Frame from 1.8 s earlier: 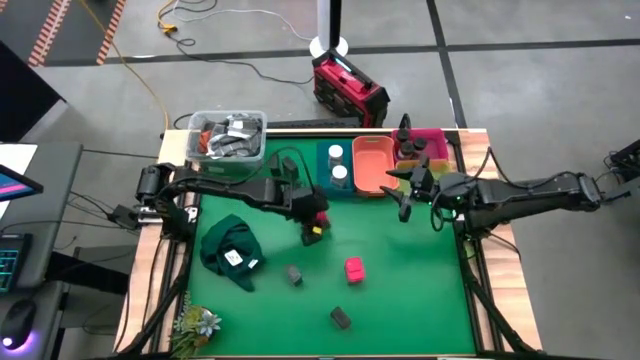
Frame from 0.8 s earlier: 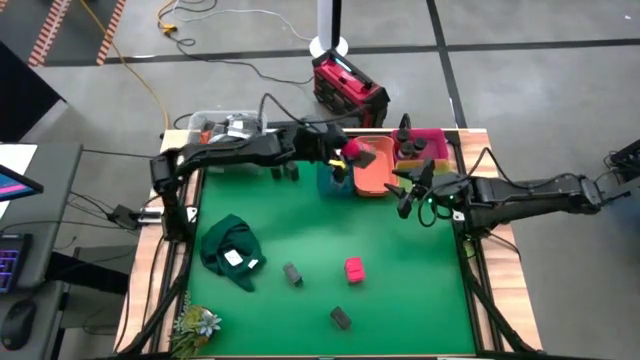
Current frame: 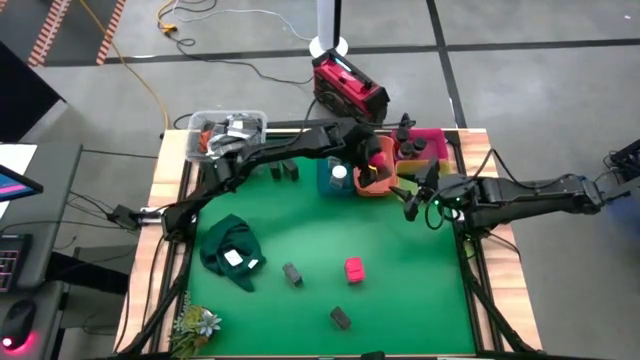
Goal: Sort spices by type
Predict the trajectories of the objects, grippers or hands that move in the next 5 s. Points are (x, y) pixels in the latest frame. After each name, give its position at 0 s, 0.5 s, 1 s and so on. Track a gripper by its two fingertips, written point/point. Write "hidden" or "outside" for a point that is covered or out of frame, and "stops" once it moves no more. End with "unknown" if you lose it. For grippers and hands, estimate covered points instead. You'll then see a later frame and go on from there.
pink spice box: (375, 158) (371, 168) (370, 172) (373, 177) stops
robot's left gripper: (376, 159)/(380, 170) (372, 166)/(373, 178) (370, 168)/(371, 181) (372, 168)/(373, 185) (363, 169)/(363, 188) (361, 204)/(357, 225) (361, 222)/(354, 243) (354, 244)/(340, 259) (359, 263)/(343, 276) (365, 272)/(348, 285) (367, 266)/(350, 279)

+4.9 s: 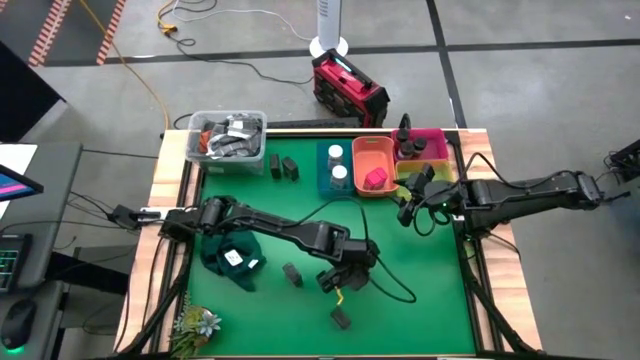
pink spice box: hidden hidden hidden hidden hidden hidden hidden (367, 138) (368, 153) (373, 161) (373, 161)
robot's left gripper: (367, 269)/(350, 282) (364, 266)/(348, 279) (360, 261)/(348, 271) (364, 241)/(354, 251) (373, 195)/(367, 207) (373, 176)/(369, 189) (376, 140)/(377, 153) (366, 137)/(371, 147) (364, 149)/(368, 160) (369, 156)/(372, 167) (368, 157)/(372, 168)
robot's right gripper: (386, 195)/(393, 182) (386, 196)/(393, 182) (386, 196)/(393, 182) (395, 193)/(403, 180) (402, 188)/(411, 176) (413, 169)/(427, 160) (416, 166)/(430, 158) (414, 165)/(428, 156) stops

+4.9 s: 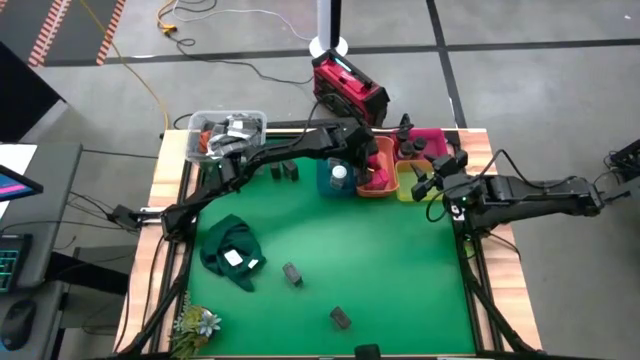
robot's left gripper: (368, 156)/(372, 168) (366, 158)/(369, 170) (365, 156)/(369, 172) (367, 139)/(371, 157) (355, 179)/(354, 195) (325, 226)/(323, 240) (322, 249)/(318, 261) (333, 259)/(328, 271) (328, 254)/(323, 266) (319, 241)/(317, 255) (313, 238)/(311, 252)
robot's right gripper: (411, 165)/(424, 155) (411, 165)/(424, 155) (411, 165)/(424, 155) (411, 170)/(424, 159) (409, 179)/(421, 167) (408, 179)/(420, 167) stops

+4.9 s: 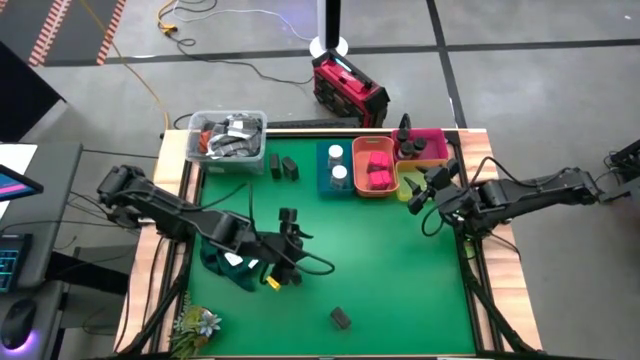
dark green spice box: (293, 274) (293, 274) (293, 274) (293, 274) hidden hidden hidden hidden hidden (380, 176) (401, 170)
robot's left gripper: (313, 238)/(311, 252) (312, 236)/(312, 250) (311, 241)/(307, 260) (299, 259)/(293, 277) (298, 269)/(290, 286) (296, 268)/(288, 284) (299, 269)/(292, 281) (319, 244)/(316, 253) (352, 188)/(352, 197) (381, 157)/(381, 167) (400, 158)/(401, 166)
robot's right gripper: (404, 178)/(416, 167) (404, 178)/(416, 166) (404, 178)/(416, 166) (404, 178)/(416, 166) (404, 178)/(416, 166) (404, 178)/(416, 166) (404, 178)/(416, 166) (404, 178)/(416, 166) (402, 181)/(413, 169) (397, 188)/(406, 174) (406, 195)/(411, 178)

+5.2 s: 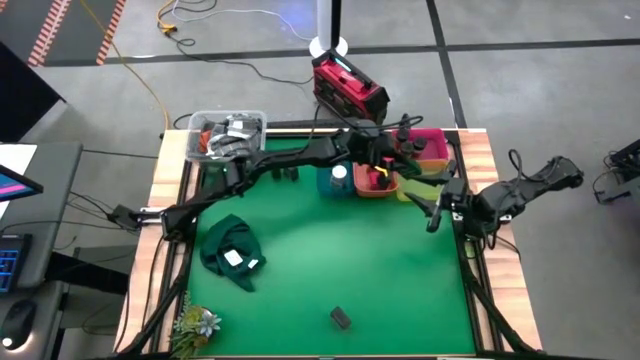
dark green spice box: (409, 168) (407, 172) (393, 172) (386, 171) (386, 170) (389, 169) (396, 166) (403, 168) (411, 177) stops
robot's left gripper: (406, 158)/(407, 166) (404, 163)/(405, 171) (393, 159)/(392, 169) (388, 164)/(385, 173) (387, 162)/(385, 171) (387, 162)/(385, 171) (383, 143)/(381, 163) (380, 157)/(378, 174) (397, 164)/(396, 178) (400, 176)/(397, 193) (407, 171)/(404, 190)
robot's right gripper: (406, 193)/(412, 176) (406, 190)/(413, 174) (409, 179)/(419, 165) (393, 177)/(401, 163) (383, 179)/(390, 164) (382, 172)/(386, 164) (385, 173)/(390, 164) (406, 171)/(411, 163) (412, 177)/(416, 169) stops

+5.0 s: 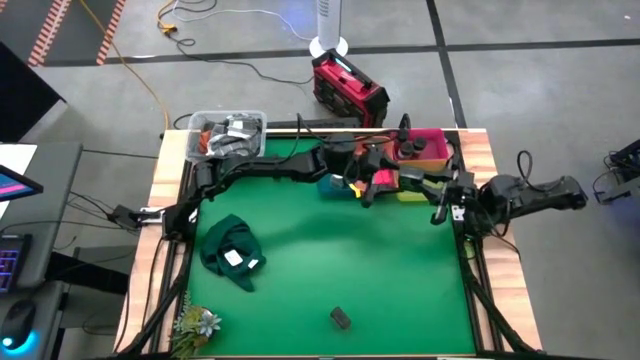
dark green spice box: (410, 179) (405, 180) (401, 181) (396, 182) (393, 187) (393, 187) (392, 187) (395, 186) (401, 183) (407, 180) (411, 178)
robot's left gripper: (407, 171)/(404, 190) (407, 174)/(405, 186) (403, 176)/(402, 184) (395, 181)/(393, 189) (391, 186)/(389, 193) (391, 186)/(389, 193) (391, 186)/(389, 193) (389, 176)/(389, 187) (382, 168)/(380, 188) (369, 162)/(369, 183) (354, 156)/(361, 178)
robot's right gripper: (412, 182)/(415, 172) (406, 185)/(409, 175) (403, 186)/(408, 173) (401, 193)/(408, 171) (391, 189)/(398, 169) (380, 190)/(386, 170) (380, 185)/(384, 174) (383, 184)/(387, 172) (387, 178)/(392, 167) (407, 162)/(415, 156) (407, 163)/(416, 159)

